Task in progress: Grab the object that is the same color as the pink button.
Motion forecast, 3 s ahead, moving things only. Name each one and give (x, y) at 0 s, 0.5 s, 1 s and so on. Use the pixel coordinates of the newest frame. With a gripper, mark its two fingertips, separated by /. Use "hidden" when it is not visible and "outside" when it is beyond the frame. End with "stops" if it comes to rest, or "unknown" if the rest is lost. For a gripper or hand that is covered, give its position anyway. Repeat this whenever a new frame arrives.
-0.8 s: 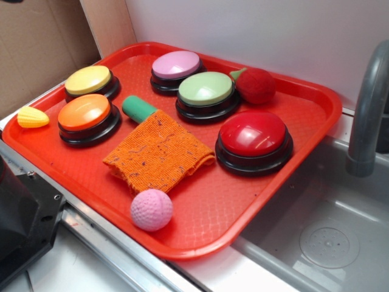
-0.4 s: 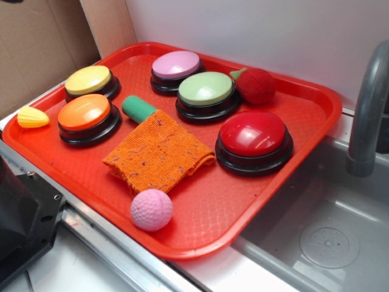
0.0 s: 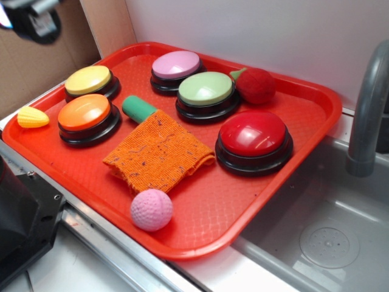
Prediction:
pink dimpled ball: (151, 210) (151, 210) (151, 210) (151, 210) (154, 214) (133, 144) (111, 74)
robot's right gripper: (19, 30)/(50, 38) (79, 103)/(116, 111) (116, 160)/(159, 173) (134, 198)/(180, 217) (143, 214)/(183, 232) (134, 161)/(163, 171) (112, 74)/(135, 81)

